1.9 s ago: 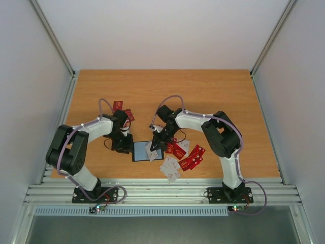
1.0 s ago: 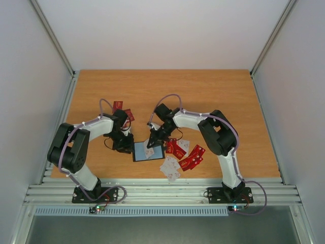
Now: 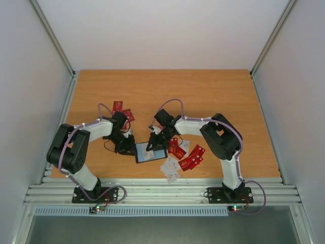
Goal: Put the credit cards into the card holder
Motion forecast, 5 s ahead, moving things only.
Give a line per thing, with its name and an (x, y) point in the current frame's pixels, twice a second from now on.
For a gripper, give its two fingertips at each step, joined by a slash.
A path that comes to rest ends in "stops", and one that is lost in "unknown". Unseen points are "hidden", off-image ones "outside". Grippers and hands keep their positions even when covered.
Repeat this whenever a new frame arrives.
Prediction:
black card holder with blue sleeves: (151, 152) (153, 152) (155, 152) (155, 152) (154, 152) (151, 151) (148, 151) (145, 150) (143, 148) stops
white patterned card: (148, 151) (151, 152) (153, 152) (153, 152) (151, 152) (147, 151) (142, 150) (138, 148) (135, 147) stops
robot's left gripper: (134, 154)/(137, 153) (134, 154)/(137, 153) (134, 154)/(137, 153) (135, 154)/(137, 153) (135, 154)/(138, 153) (137, 155)/(139, 154) (135, 154)/(137, 153) (119, 150)/(124, 148) (122, 142)/(128, 142) (151, 156)/(155, 157) (163, 168)/(166, 169)
robot's right gripper: (147, 151)/(149, 151) (150, 149)/(158, 149) (153, 152)/(161, 151) (152, 155)/(161, 154) (147, 154)/(155, 153) (143, 154)/(151, 153) (142, 154)/(150, 153) (134, 150)/(142, 150) (144, 143)/(153, 142) (176, 162)/(184, 164) (177, 171)/(185, 174)

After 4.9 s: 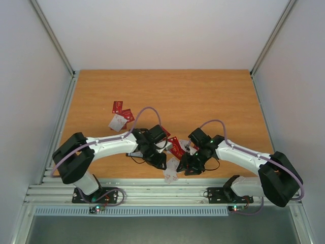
white patterned card: (170, 174) (170, 174) (171, 174) (171, 174) (171, 174) (170, 174) (169, 174) (167, 173) (165, 171) stops
robot's left gripper: (162, 167)/(166, 169) (164, 170)/(167, 172) (166, 171)/(169, 172) (167, 171)/(170, 172) (167, 171)/(170, 172) (168, 171)/(171, 171) (169, 170)/(172, 171) (169, 168)/(171, 168) (163, 162)/(167, 162) (154, 161)/(160, 162) (156, 167)/(162, 169)
robot's right gripper: (177, 171)/(185, 174) (174, 176)/(181, 179) (175, 178)/(182, 180) (175, 179)/(181, 181) (173, 178)/(179, 180) (172, 176)/(177, 178) (171, 177)/(175, 178) (168, 174)/(171, 175) (165, 167)/(168, 169) (174, 169)/(178, 170) (173, 177)/(178, 179)

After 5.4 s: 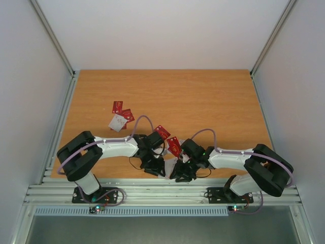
robot's left gripper: (158, 175)/(165, 176) (160, 175)/(167, 176) (162, 175)/(167, 176) (162, 176)/(167, 176) (163, 176)/(167, 176) (161, 173)/(165, 173) (150, 161)/(158, 163) (152, 163)/(160, 165) (153, 164)/(161, 165) (154, 163)/(160, 161) (159, 157)/(163, 156)
robot's right gripper: (170, 178)/(176, 181) (167, 178)/(173, 180) (168, 178)/(172, 180) (169, 178)/(172, 179) (165, 173)/(167, 174) (165, 171)/(168, 172) (168, 168)/(173, 169) (167, 167)/(172, 168) (168, 169)/(171, 170) (167, 172)/(170, 173) (167, 172)/(169, 173)

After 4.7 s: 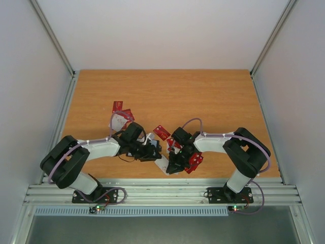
white patterned card: (163, 165) (165, 166) (167, 168) (170, 169) (167, 170) (166, 170) (168, 171) stops
white patterned card: (165, 166) (165, 165) (165, 165) (166, 166) (170, 165) (170, 165) stops
robot's left gripper: (157, 159)/(161, 158) (161, 156)/(165, 155) (167, 157)/(168, 156) (165, 158)/(167, 157) (159, 165)/(162, 165) (161, 159)/(166, 160) (163, 162)/(168, 164) (165, 162)/(170, 163) (165, 161)/(170, 163) (168, 166)/(171, 167) (169, 167)/(173, 168)
robot's right gripper: (167, 172)/(169, 173) (167, 173)/(169, 174) (164, 173)/(166, 174) (167, 169)/(170, 169) (179, 173)/(184, 174) (181, 177)/(188, 179) (181, 179)/(189, 182) (180, 179)/(187, 183) (175, 175)/(181, 180) (173, 173)/(179, 177) (174, 173)/(180, 177)

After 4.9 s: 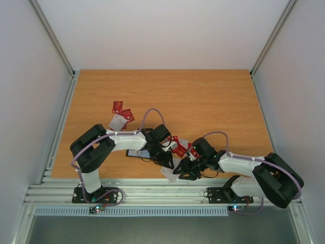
white patterned card: (170, 173) (170, 173) (169, 172) (169, 171) (169, 171) (169, 171) (169, 169) (170, 159) (168, 154) (166, 149) (164, 146)
white patterned card: (173, 166) (173, 165) (173, 165) (173, 165) (173, 165) (172, 164) (171, 163) (166, 162) stops
robot's left gripper: (169, 167)/(173, 168) (167, 165)/(171, 166) (168, 163)/(172, 165) (166, 167)/(169, 169) (166, 168)/(169, 169) (167, 170)/(170, 170) (166, 170)/(169, 171) (161, 162)/(167, 163) (155, 144)/(163, 146) (152, 127)/(158, 131) (157, 132)/(158, 136)
robot's right gripper: (174, 173)/(179, 177) (177, 175)/(183, 179) (174, 179)/(181, 183) (166, 178)/(172, 182) (167, 179)/(170, 182) (169, 178)/(172, 179) (170, 176)/(170, 176) (180, 173)/(180, 173) (187, 154)/(187, 155) (171, 143)/(171, 143) (172, 150)/(172, 150)

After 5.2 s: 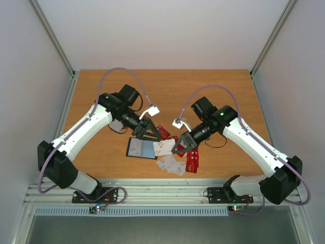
white patterned card: (165, 147) (165, 147) (151, 141) (139, 140) (136, 142) (136, 143) (137, 144) (138, 144) (139, 144) (140, 145) (141, 146)
robot's left gripper: (160, 136)/(160, 140) (166, 143)/(166, 143) (156, 136)/(156, 136) (135, 137)/(135, 137) (134, 139)/(134, 139) (135, 141)/(135, 141) (136, 141)/(136, 141) (137, 141)/(137, 141) (138, 142)/(138, 142) (138, 143)/(138, 143) (141, 143)/(141, 143)
robot's right gripper: (173, 152)/(173, 152) (173, 152)/(173, 152) (168, 145)/(174, 143) (158, 144)/(166, 145) (146, 148)/(153, 149) (147, 148)/(154, 149) (150, 150)/(156, 152) stops

